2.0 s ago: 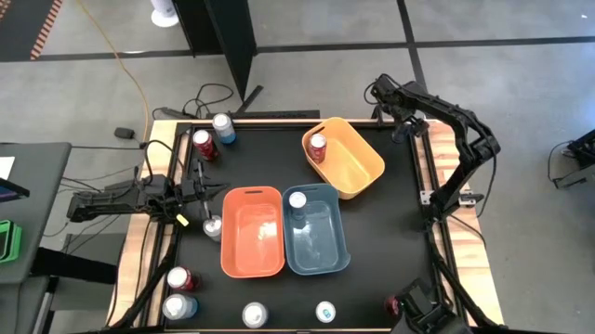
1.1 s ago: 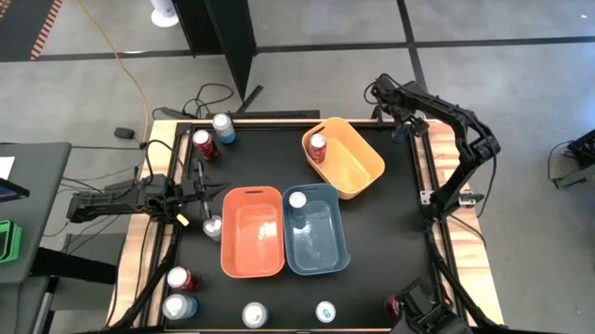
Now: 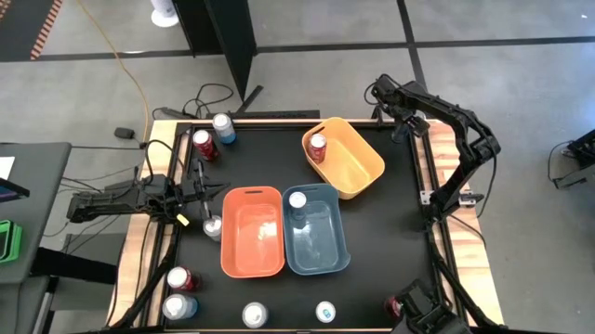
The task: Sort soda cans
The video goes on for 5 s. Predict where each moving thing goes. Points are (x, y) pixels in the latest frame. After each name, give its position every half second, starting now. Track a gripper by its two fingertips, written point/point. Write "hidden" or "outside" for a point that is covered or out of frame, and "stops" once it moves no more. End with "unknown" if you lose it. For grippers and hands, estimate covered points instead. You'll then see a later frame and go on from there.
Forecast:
slim blue and silver can: (401, 129) (401, 129) (399, 132) (398, 133) (399, 132) (398, 133) (396, 136) (393, 137) (388, 133) (379, 129) (368, 125)
robot's right gripper: (401, 117)/(412, 126) (402, 118)/(412, 126) (400, 119)/(409, 127) (397, 121)/(407, 128) (400, 119)/(410, 126) (399, 118)/(410, 125) (396, 121)/(406, 127) (392, 127)/(403, 132) (391, 129)/(402, 134) (383, 111)/(397, 115) (372, 99)/(387, 99)

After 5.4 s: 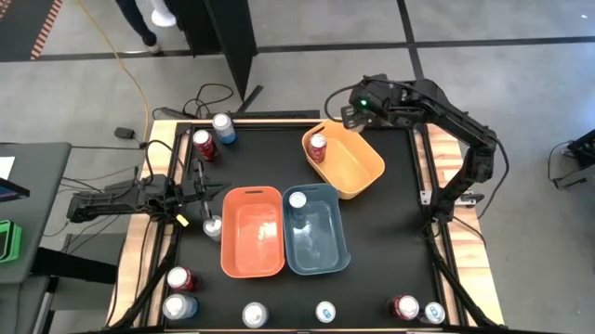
slim blue and silver can: (360, 122) (345, 134) (338, 156) (334, 179) (328, 206) (321, 233) (311, 233) (302, 232) (301, 228) (300, 225) (300, 223)
robot's right gripper: (357, 108)/(372, 104) (343, 129)/(355, 120) (336, 158)/(343, 144) (337, 185)/(337, 168) (334, 215)/(328, 197) (329, 247)/(320, 231) (310, 247)/(305, 231) (301, 239)/(299, 225) (297, 231)/(297, 217) (294, 227)/(295, 213) (294, 224)/(296, 210)

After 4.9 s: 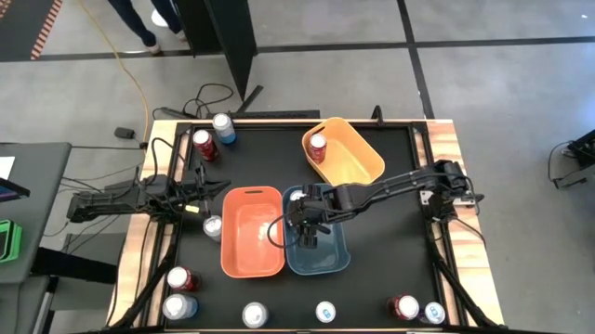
robot's right gripper: (293, 224)/(295, 210) (294, 226)/(296, 209) (295, 226)/(297, 210) (294, 228)/(296, 208) (292, 230)/(293, 209) (296, 233)/(296, 210) (324, 286)/(317, 261) (332, 321)/(321, 292) (330, 330)/(318, 300) (331, 330)/(319, 302) (327, 327)/(318, 305)

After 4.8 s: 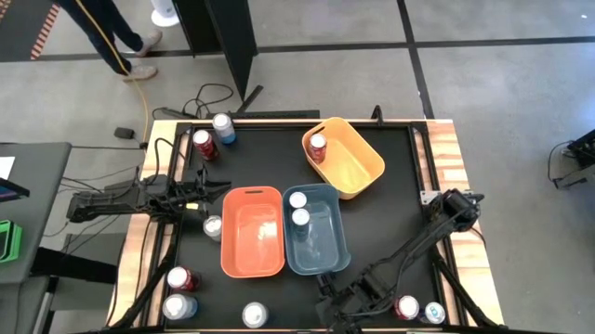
slim can with blue tab: hidden hidden hidden (324, 267) (321, 228) (320, 225) (314, 212) (315, 205) (315, 204) stops
robot's right gripper: (328, 329)/(318, 304) (325, 323)/(318, 306) (326, 319)/(318, 302) (326, 278)/(320, 260) (324, 239)/(321, 221) (325, 230)/(324, 214) (319, 212)/(319, 197) (312, 207)/(312, 194) (312, 209)/(312, 192) (311, 206)/(311, 186) (314, 204)/(312, 181)

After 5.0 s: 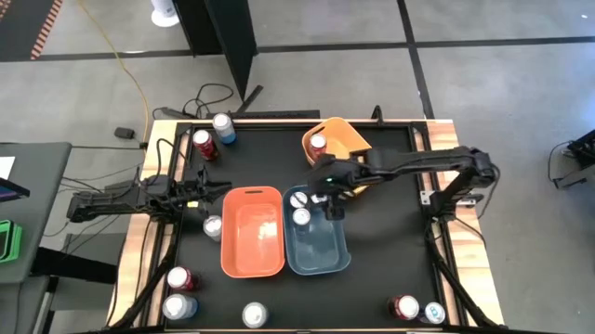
robot's left gripper: (232, 184)/(232, 187) (224, 174)/(224, 178) (222, 172)/(222, 176) (218, 166)/(219, 171) (232, 159)/(234, 167) (255, 161)/(257, 168) stops
robot's right gripper: (314, 204)/(312, 181) (341, 192)/(343, 171) (354, 197)/(359, 179) (348, 210)/(352, 191) (367, 232)/(368, 211) (392, 268)/(387, 248) (386, 275)/(379, 253) (410, 299)/(411, 273) (405, 315)/(410, 290) (401, 319)/(409, 294) (398, 319)/(407, 297)

